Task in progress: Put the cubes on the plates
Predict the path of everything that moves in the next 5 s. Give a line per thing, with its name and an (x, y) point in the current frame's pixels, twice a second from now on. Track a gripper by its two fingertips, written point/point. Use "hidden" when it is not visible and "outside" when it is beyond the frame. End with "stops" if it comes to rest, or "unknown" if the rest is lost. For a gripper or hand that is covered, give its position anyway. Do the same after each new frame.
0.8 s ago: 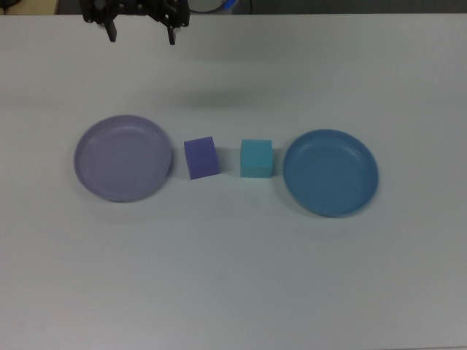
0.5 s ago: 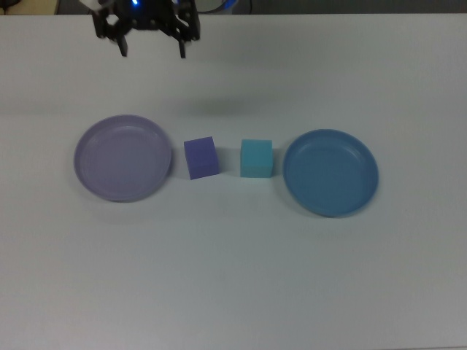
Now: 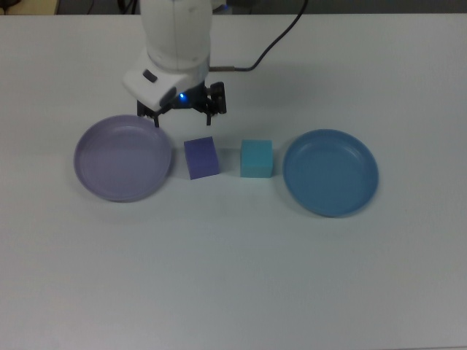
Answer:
purple cube: (201, 157) (201, 157) (201, 157) (206, 158) (181, 149) (134, 139) (124, 141) stops
gripper: (156, 123)/(203, 122) (168, 140)/(212, 136) (177, 148)/(218, 143) (187, 155)/(217, 153) (171, 147)/(200, 149) (106, 127)/(134, 132) (101, 130)/(143, 138) (104, 128)/(150, 136) (179, 129)/(224, 140) (227, 135)/(270, 145) (238, 143)/(279, 151)

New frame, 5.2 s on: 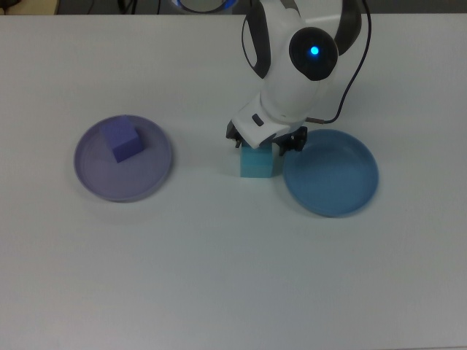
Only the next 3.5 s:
teal cube: (256, 158) (258, 159) (252, 156) (288, 154) (311, 156) (319, 157) stops
gripper: (237, 145)/(277, 153) (242, 151)/(269, 156) (236, 146)/(265, 152) (277, 142)/(306, 148) (302, 143)/(334, 149) (298, 129)/(340, 137) (229, 75)/(277, 83) (114, 40)/(165, 54)

